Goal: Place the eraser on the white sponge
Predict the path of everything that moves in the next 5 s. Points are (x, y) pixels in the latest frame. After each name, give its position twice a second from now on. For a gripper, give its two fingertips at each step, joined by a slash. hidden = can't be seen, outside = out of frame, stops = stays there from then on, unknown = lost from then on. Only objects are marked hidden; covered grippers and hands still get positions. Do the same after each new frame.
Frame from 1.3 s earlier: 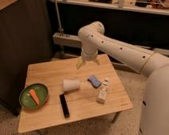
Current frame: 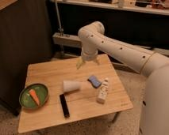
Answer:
black eraser: (64, 106) (64, 106) (64, 106) (64, 106) (64, 106) (64, 106) (64, 106) (64, 106) (65, 105) (69, 103) (78, 96)
robot's right gripper: (96, 65)/(78, 69) (95, 65)/(78, 69) (91, 68)/(74, 73) (79, 83)/(60, 91) (67, 95)/(48, 105) (70, 92)/(53, 100) (70, 92)/(55, 100) (69, 94)/(54, 103) (66, 96)/(57, 101) (64, 96)/(63, 97) (75, 87)/(74, 88)

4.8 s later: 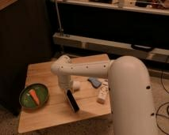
black eraser: (72, 101) (86, 88) (95, 74) (99, 67) (98, 71) (97, 75) (97, 77) (97, 79) (97, 80) stops
white patterned bottle: (103, 91) (103, 91) (103, 91) (103, 91) (103, 91) (103, 92) (104, 92) (105, 93) (106, 93) stops
robot's right gripper: (70, 92)/(69, 93) (83, 79)/(82, 79) (96, 63)/(95, 63) (96, 60)/(95, 61) (93, 66)/(93, 66) (92, 70)/(91, 71) (91, 73)/(90, 74) (92, 74)/(91, 75) (92, 74)/(91, 75) (96, 72)/(87, 78) (97, 71)/(85, 78)

